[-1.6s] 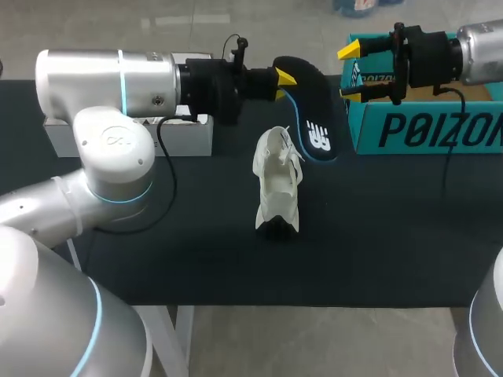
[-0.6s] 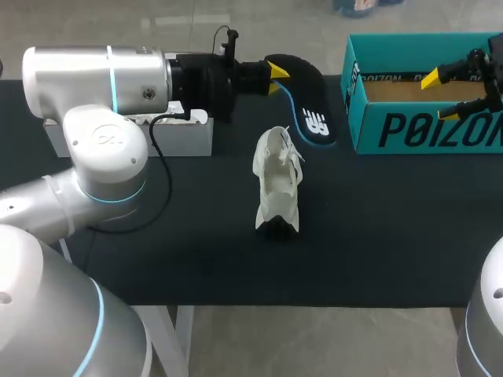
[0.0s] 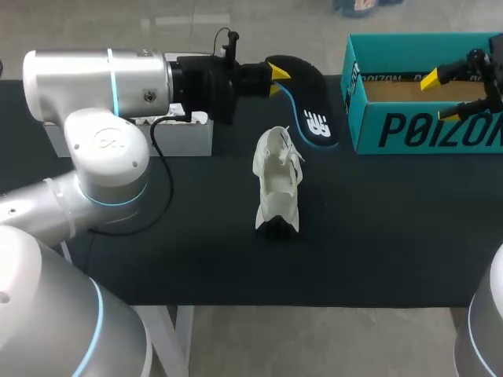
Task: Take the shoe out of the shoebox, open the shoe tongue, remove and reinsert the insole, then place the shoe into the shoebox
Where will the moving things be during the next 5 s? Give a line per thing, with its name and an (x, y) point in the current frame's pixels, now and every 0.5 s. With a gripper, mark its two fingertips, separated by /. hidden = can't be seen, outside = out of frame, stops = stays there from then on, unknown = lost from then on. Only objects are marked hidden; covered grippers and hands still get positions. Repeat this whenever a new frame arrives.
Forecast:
black and blue insole: (306, 100) (294, 150) (284, 191) (282, 193) (280, 192) (273, 181) (273, 178) (279, 178) stops
robot's left gripper: (288, 79)/(287, 81) (284, 125)/(283, 128) (264, 173)/(262, 175) (265, 176)/(264, 178) (272, 179)/(271, 182) (263, 172)/(261, 174) (268, 172)/(267, 174) (277, 174)/(276, 176) (276, 169)/(275, 171) (275, 167)/(274, 168) (277, 171)/(275, 172)

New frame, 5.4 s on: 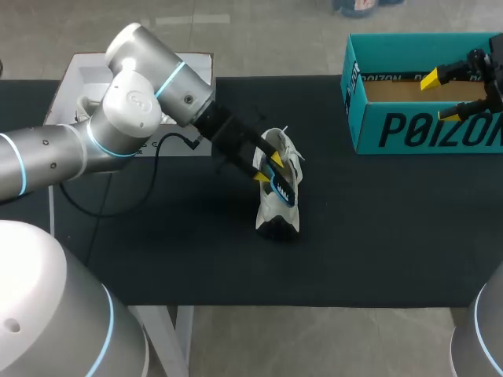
robot's left gripper: (280, 169)/(270, 181) (281, 172)/(280, 173) (280, 177)/(279, 179) (285, 172)/(284, 174) (280, 171)/(279, 172) (280, 177)/(279, 179) (280, 174)/(278, 176) (285, 181)/(279, 189) (281, 178)/(280, 179) (285, 174)/(279, 181) (293, 174)/(283, 187)

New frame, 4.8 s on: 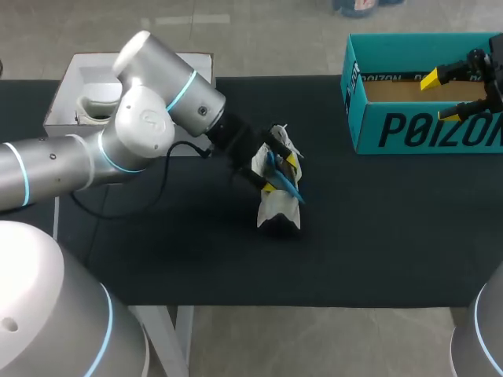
robot's left gripper: (295, 170)/(279, 190) (290, 176)/(289, 178) (293, 177)/(292, 179) (292, 160)/(277, 179) (284, 167)/(275, 177) (280, 174)/(278, 176) (281, 169)/(280, 171) (279, 175)/(278, 177) (276, 173)/(275, 175) (284, 171)/(279, 179) (284, 182)/(283, 183)

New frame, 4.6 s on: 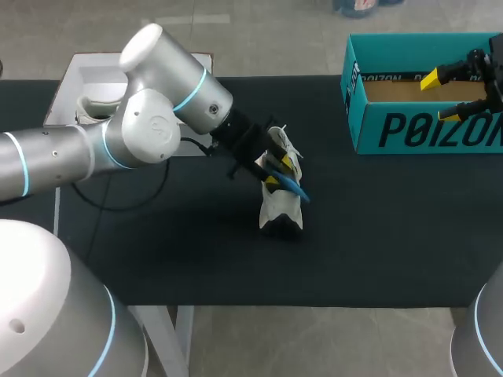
robot's left gripper: (287, 170)/(278, 181) (283, 181)/(282, 182) (284, 173)/(279, 179) (287, 183)/(286, 185) (286, 174)/(285, 176) (295, 171)/(280, 187) (287, 182)/(285, 184) (286, 177)/(281, 183) (287, 181)/(285, 184) (288, 181)/(287, 182) (292, 183)/(289, 187)

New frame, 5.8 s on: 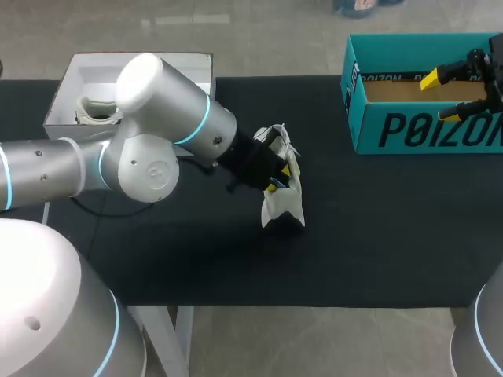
robot's left gripper: (287, 175)/(276, 188) (283, 185)/(282, 186) (289, 189)/(288, 190) (296, 176)/(285, 189) (285, 184)/(283, 186) (283, 184)/(283, 184) (274, 187)/(274, 187) (273, 198)/(273, 198) (285, 202)/(285, 202) (280, 194)/(280, 194) (273, 192)/(273, 193)

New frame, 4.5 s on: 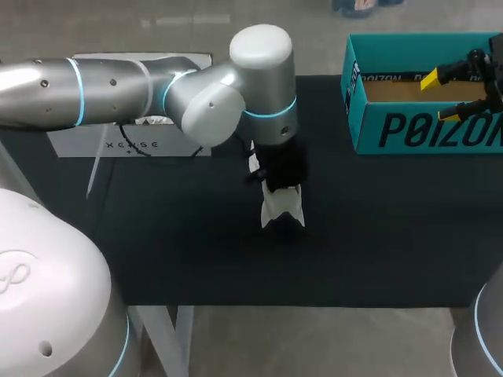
robot's left gripper: (280, 194)/(280, 194) (273, 192)/(273, 193) (278, 203)/(278, 203) (285, 197)/(285, 197) (286, 201)/(286, 201) (278, 175)/(278, 175) (279, 167)/(279, 167) (284, 167)/(271, 169) (296, 165)/(260, 171) stops

